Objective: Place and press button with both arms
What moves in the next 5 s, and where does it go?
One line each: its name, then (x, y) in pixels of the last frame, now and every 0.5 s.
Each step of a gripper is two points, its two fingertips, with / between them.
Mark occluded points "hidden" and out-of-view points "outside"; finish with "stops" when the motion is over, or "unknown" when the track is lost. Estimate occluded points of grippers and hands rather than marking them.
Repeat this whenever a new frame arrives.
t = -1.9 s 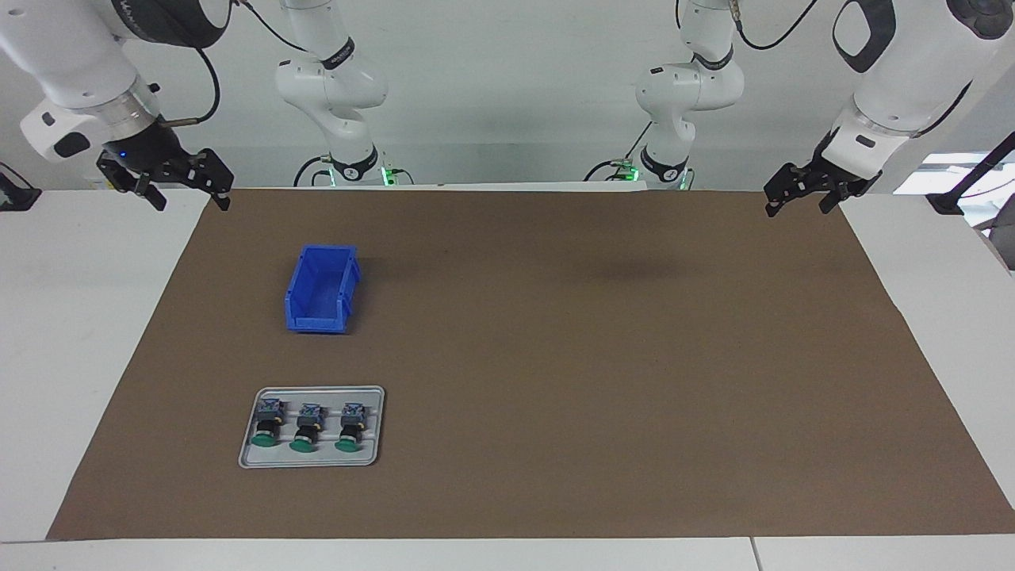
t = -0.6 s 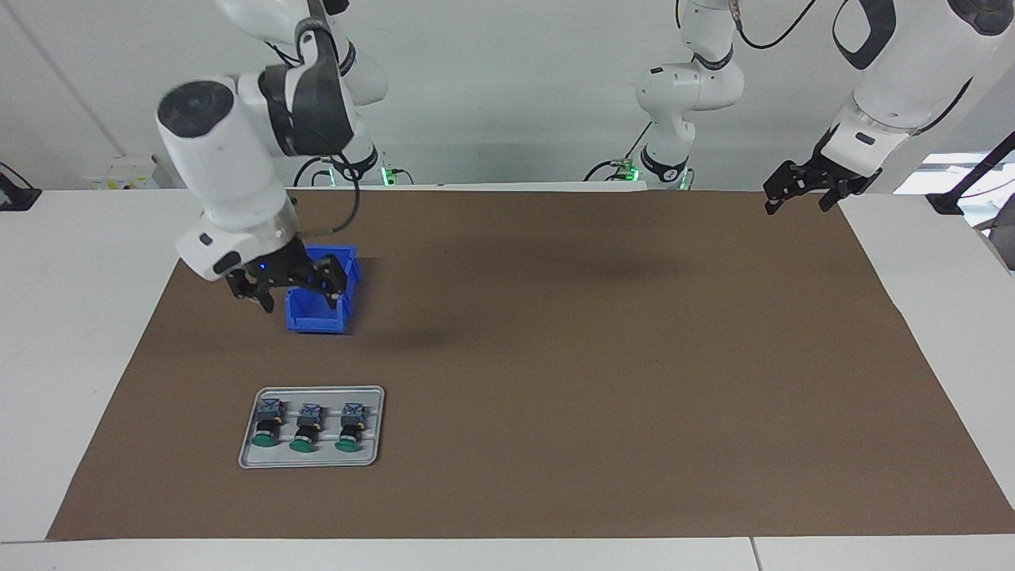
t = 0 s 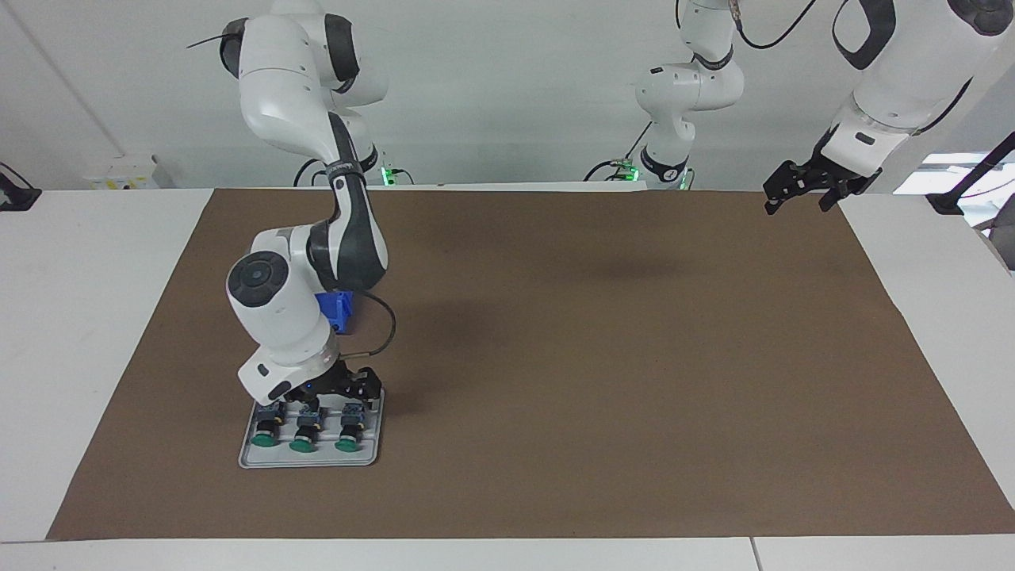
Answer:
green push button: (350, 427) (350, 427) (352, 425) (371, 402) (431, 360) (510, 312) (524, 306) (535, 308) stops
robot's right gripper: (319, 407)/(368, 405) (331, 422)/(373, 418) (340, 423)/(369, 419) (347, 408)/(368, 406) (439, 338)/(460, 342) (512, 299)/(528, 310) (524, 297)/(531, 313) (538, 304)/(543, 320) (541, 304)/(545, 319) (545, 296)/(553, 325) (470, 277)/(487, 313)

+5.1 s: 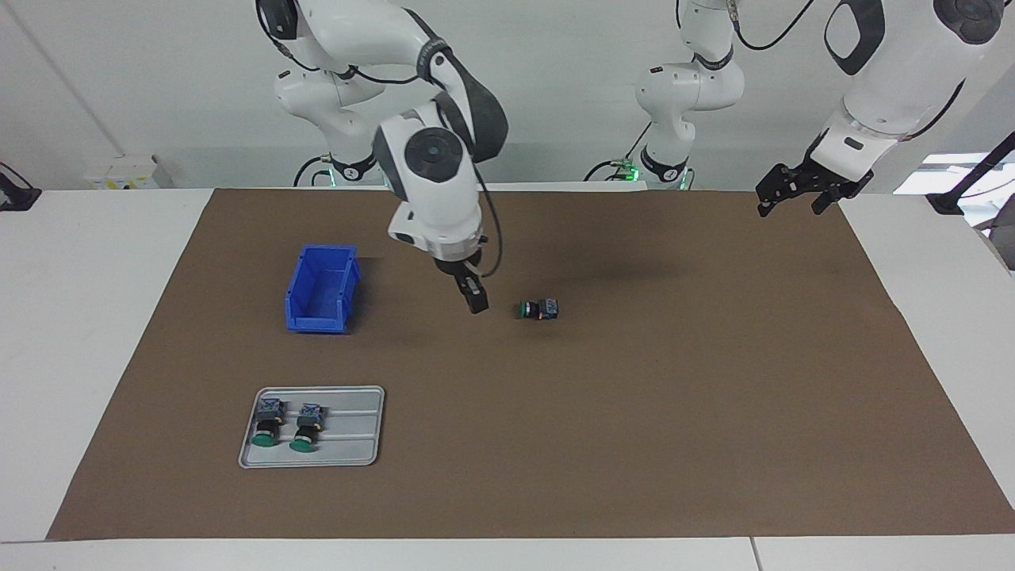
robot's left gripper: (765, 212)/(815, 209) (754, 220)/(799, 207) (703, 238)/(735, 212) (664, 263)/(684, 230) (598, 302)/(604, 264) (558, 313)/(560, 276) (542, 324)/(541, 287) (535, 331)/(533, 294) (533, 330)/(530, 294) (530, 324)/(529, 303) (530, 321)/(529, 308)
robot's right gripper: (448, 271)/(468, 306) (284, 248)/(321, 271) (196, 217)/(251, 224) (185, 218)/(243, 219) stops

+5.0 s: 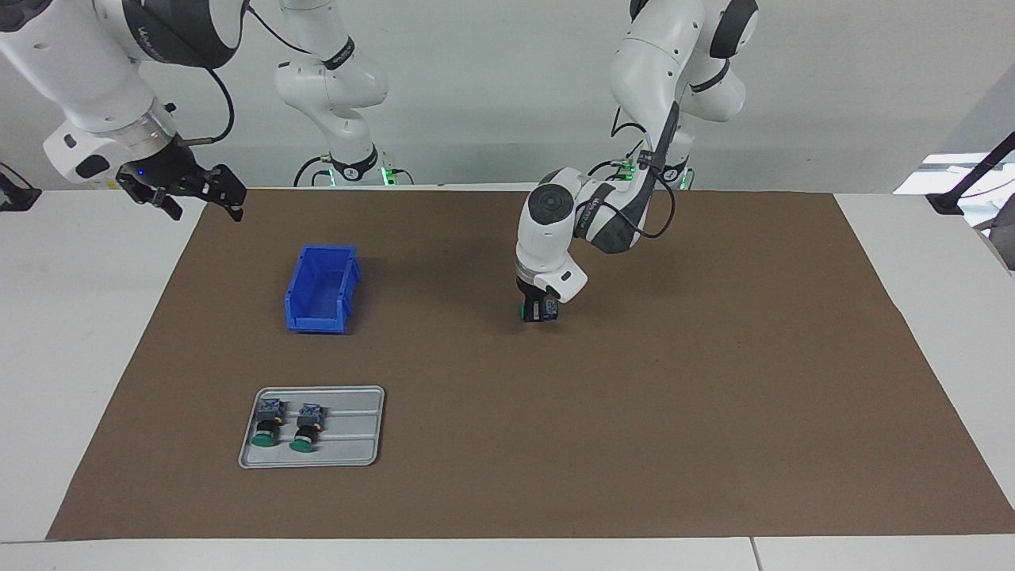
green push button: (539, 309) (542, 311) (566, 302) (575, 301) (582, 301) (590, 304) (590, 300) (585, 300) (584, 308) stops
robot's left gripper: (530, 321)/(529, 308) (532, 322)/(531, 310) (558, 312)/(558, 298) (562, 307)/(562, 293) (576, 311)/(576, 298) (586, 312)/(586, 300) (585, 306)/(583, 294) (580, 306)/(578, 294) (579, 314)/(576, 302) stops

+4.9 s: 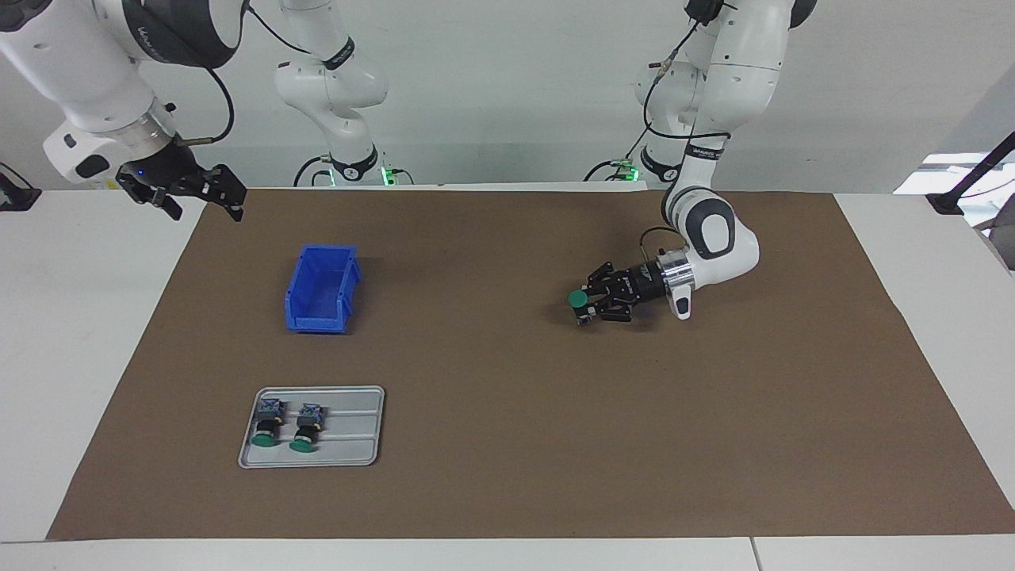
green push button: (580, 308) (580, 308) (579, 306) (579, 306) (584, 309) (593, 317) stops
robot's left gripper: (577, 313)/(573, 302) (577, 313)/(573, 301) (576, 313)/(572, 301) (575, 313)/(571, 301) (580, 317)/(573, 296) (589, 323)/(577, 289) (599, 328)/(584, 295) (607, 318)/(588, 285) (631, 302)/(619, 272) (628, 287)/(641, 263) (611, 283)/(642, 267)

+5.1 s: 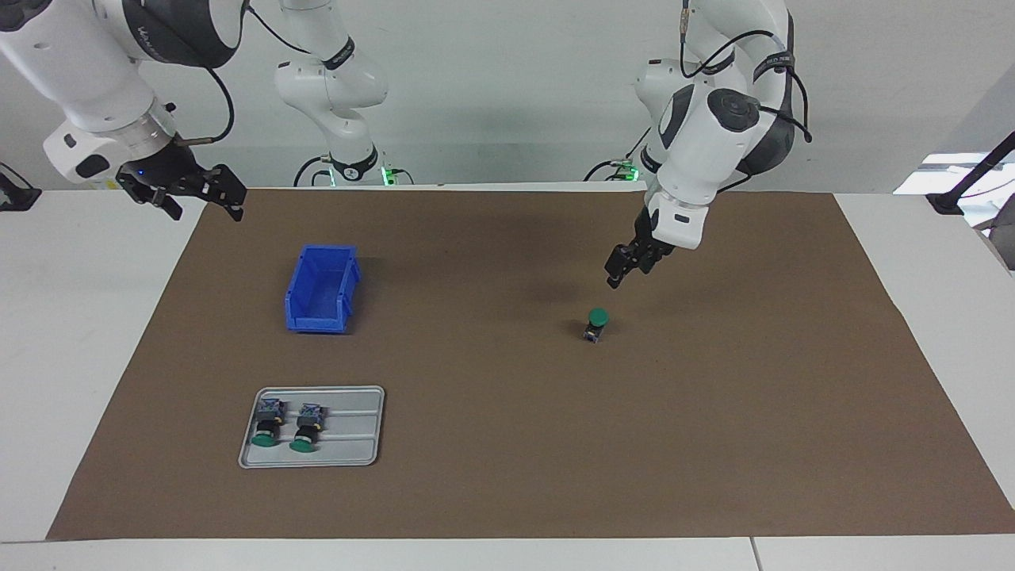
robot's left gripper: (614, 286)/(643, 272) (607, 301)/(608, 301) (601, 311)/(601, 311) (599, 314)/(600, 314) (599, 315)/(599, 315) (598, 315)/(598, 315) (631, 299)/(635, 297) (695, 288)/(731, 275) (769, 253)/(810, 242) (788, 225)/(833, 215) (795, 225)/(841, 215)
robot's right gripper: (181, 215)/(237, 216) (181, 215)/(237, 216) (181, 215)/(237, 216) (181, 215)/(237, 216) (181, 215)/(237, 216) (181, 215)/(237, 216) (181, 215)/(237, 216) (180, 215)/(237, 216) (259, 222)/(314, 216) (467, 239)/(519, 245) (574, 296)/(618, 309)

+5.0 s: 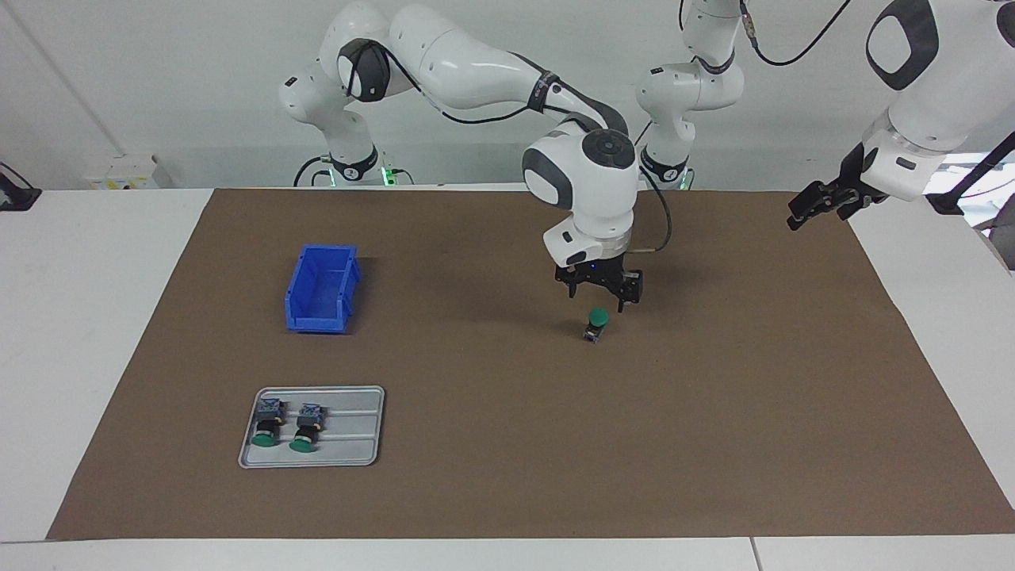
green push button: (595, 325) (595, 325) (595, 325) (595, 325) (594, 325) (577, 324) (452, 313) (303, 275) (309, 289) stops
robot's left gripper: (795, 225)/(841, 215) (808, 223)/(853, 213) (811, 219)/(857, 209) (810, 216)/(857, 207) (808, 213)/(855, 203) (811, 208)/(858, 199) (810, 206)/(857, 197) (803, 209)/(851, 199) stops
robot's right gripper: (573, 296)/(618, 309) (572, 316)/(614, 331) (578, 328)/(619, 343) (577, 322)/(616, 337) (579, 322)/(608, 333) (574, 325)/(590, 330) (440, 310)/(458, 312) (301, 276)/(318, 274) (304, 290)/(320, 288) (310, 295)/(326, 293) (309, 295)/(327, 293)

